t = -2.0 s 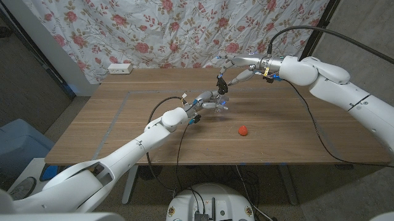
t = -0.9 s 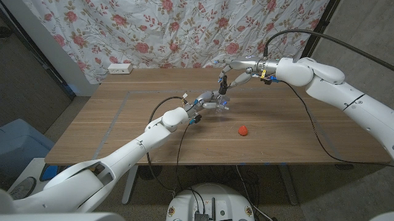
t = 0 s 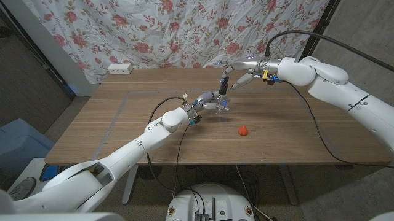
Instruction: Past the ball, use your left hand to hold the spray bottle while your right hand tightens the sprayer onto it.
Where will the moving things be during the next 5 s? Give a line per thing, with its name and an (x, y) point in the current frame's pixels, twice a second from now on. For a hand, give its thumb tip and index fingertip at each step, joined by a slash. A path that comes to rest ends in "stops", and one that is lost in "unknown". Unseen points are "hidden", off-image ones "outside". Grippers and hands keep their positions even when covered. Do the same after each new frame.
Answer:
right robot hand: (230, 90)/(222, 82) (230, 89)/(223, 82) (226, 88)/(224, 82) (223, 87)/(226, 82) (221, 86)/(228, 82) (220, 86)/(229, 82) (219, 86)/(229, 82) (219, 86)/(229, 81) (219, 84)/(229, 78) (220, 81)/(230, 75) (222, 80)/(229, 73)

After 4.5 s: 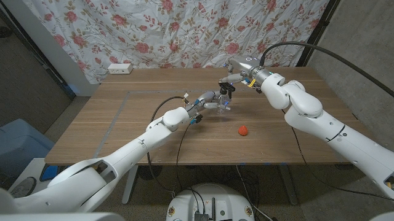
right robot hand: (220, 81)/(230, 75) (222, 80)/(229, 73) (224, 79)/(227, 71) (226, 78)/(226, 69) (231, 79)/(226, 70) (234, 81)/(225, 72) (233, 83)/(225, 77) (232, 85)/(224, 80) (230, 85)/(222, 80) (231, 84)/(223, 80) (233, 80)/(226, 77)

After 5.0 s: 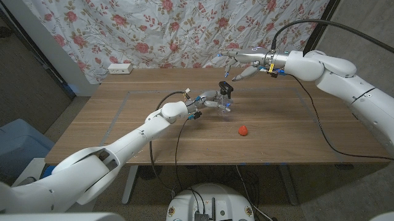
right robot hand: (233, 80)/(226, 77) (234, 80)/(225, 76) (234, 79)/(225, 75) (235, 81)/(225, 76) (236, 83)/(224, 79) (235, 86)/(223, 81) (235, 88)/(223, 83) (235, 90)/(222, 84) (234, 91)/(222, 85) (231, 91)/(223, 86) (227, 90)/(223, 85)

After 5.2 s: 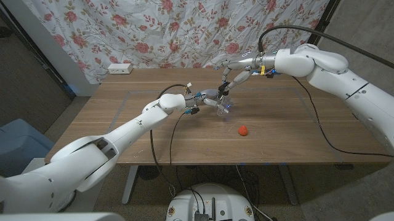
right robot hand: (225, 90)/(223, 85) (223, 89)/(226, 83) (221, 87)/(228, 81) (220, 85)/(229, 79) (219, 84)/(230, 79) (219, 84)/(229, 78) (219, 82)/(229, 77) (221, 81)/(231, 77) (222, 79)/(232, 78) (221, 76)/(233, 79) (218, 72)/(232, 79)

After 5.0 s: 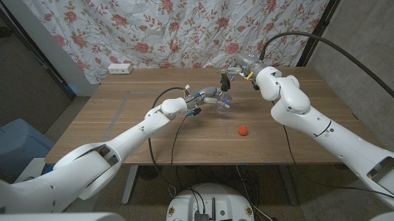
clear plastic spray bottle: (223, 102) (221, 100) (218, 100) (214, 100) (210, 100) (208, 101) (207, 102) (208, 105) (210, 108) (211, 109) (212, 111)
black trigger sprayer head: (225, 82) (223, 81) (219, 81) (214, 81) (210, 81) (206, 81) (204, 83) (205, 86) (206, 89) (207, 91) (207, 93)
left robot hand: (229, 107)/(230, 98) (228, 106)/(229, 97) (225, 105)/(226, 96) (222, 105)/(221, 95) (219, 104)/(217, 94) (216, 104)/(215, 94) (215, 105)/(213, 94) (217, 106)/(214, 95) (219, 109)/(216, 98) (220, 111)/(217, 100) (220, 113)/(218, 102)
right robot hand: (219, 72)/(232, 79) (216, 70)/(232, 76) (217, 67)/(230, 73) (219, 64)/(227, 69) (222, 61)/(227, 66) (229, 60)/(233, 63) (236, 60)/(239, 64) (248, 72)/(245, 65) (251, 78)/(247, 68) (251, 82)/(249, 72) (251, 85)/(251, 76)

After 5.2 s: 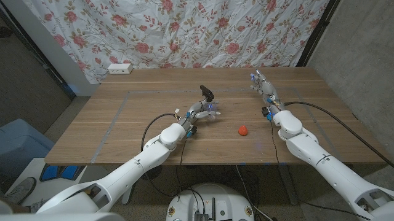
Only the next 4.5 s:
left robot hand: (220, 114)/(218, 103) (220, 114)/(218, 104) (220, 114)/(217, 102) (218, 114)/(214, 101) (216, 114)/(212, 100) (214, 114)/(210, 98) (213, 114)/(209, 98) (211, 112)/(206, 96) (207, 109)/(201, 94) (204, 106)/(196, 91)
right robot hand: (251, 87)/(252, 77) (251, 89)/(253, 79) (251, 91)/(253, 80) (251, 92)/(252, 82) (251, 94)/(252, 84) (251, 96)/(253, 85) (253, 96)/(254, 86) (254, 96)/(255, 86) (255, 95)/(257, 84) (257, 94)/(259, 83)

